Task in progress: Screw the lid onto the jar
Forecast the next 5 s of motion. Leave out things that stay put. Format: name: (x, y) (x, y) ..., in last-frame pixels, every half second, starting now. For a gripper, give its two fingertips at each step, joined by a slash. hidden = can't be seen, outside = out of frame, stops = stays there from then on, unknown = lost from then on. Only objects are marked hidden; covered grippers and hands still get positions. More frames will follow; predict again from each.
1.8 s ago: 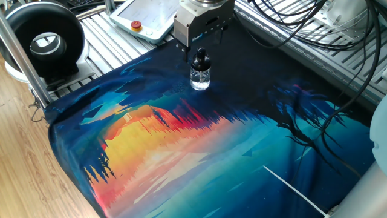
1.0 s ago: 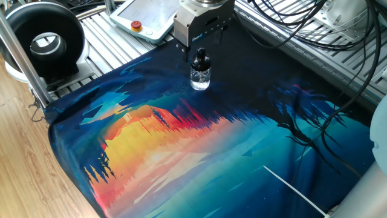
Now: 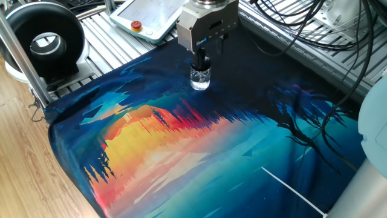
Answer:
gripper: (195, 67)/(221, 54) (197, 66)/(217, 57) (199, 65)/(213, 59) (200, 65)/(211, 60) (199, 63)/(209, 59) (197, 61)/(207, 57) (197, 61)/(207, 56) (197, 61)/(207, 56) (197, 61)/(209, 56) (197, 62)/(212, 54) (198, 62)/(212, 54)

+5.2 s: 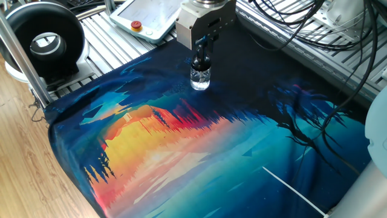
gripper: (199, 62)/(212, 54) (198, 61)/(207, 56) (198, 62)/(207, 57) (199, 63)/(207, 58) (198, 65)/(207, 60) (197, 66)/(206, 62) (196, 67)/(206, 62) (197, 67)/(207, 62) (199, 68)/(208, 63) (198, 66)/(207, 61) (191, 58)/(199, 53)

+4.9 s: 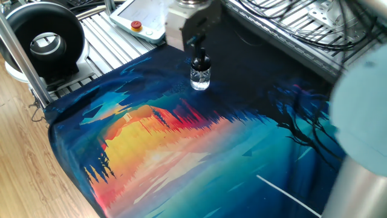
gripper: (193, 59)/(201, 53) (183, 56)/(190, 50) (185, 58)/(190, 51) (186, 58)/(191, 50) (191, 57)/(194, 50) (195, 59)/(198, 51) (197, 59)/(199, 51) (200, 54)/(202, 47) (204, 55)/(206, 49) (202, 60)/(204, 53) (200, 64)/(202, 56)

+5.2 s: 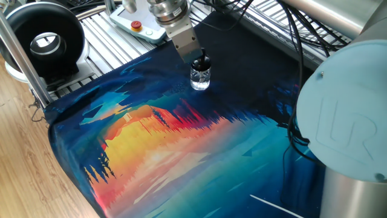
gripper: (198, 65)/(201, 57) (195, 65)/(199, 57) (193, 65)/(197, 57) (193, 66)/(197, 58) (192, 66)/(196, 58) (193, 65)/(196, 57) (188, 61)/(192, 54) (182, 57)/(185, 50) (184, 58)/(187, 50) (191, 59)/(194, 52) (194, 60)/(198, 52)

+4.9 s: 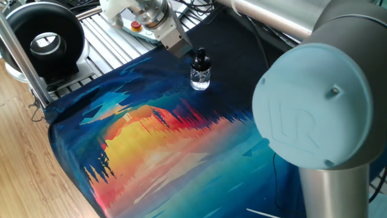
gripper: (193, 60)/(197, 53) (197, 61)/(201, 51) (199, 63)/(204, 50) (200, 65)/(204, 52) (201, 65)/(206, 53) stops

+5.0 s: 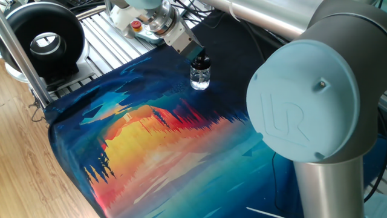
gripper: (202, 63)/(206, 56) (201, 64)/(205, 56) (200, 64)/(205, 57) (197, 64)/(203, 58) (195, 63)/(201, 58) (193, 62)/(200, 57) (193, 61)/(200, 56) (193, 57)/(200, 53) stops

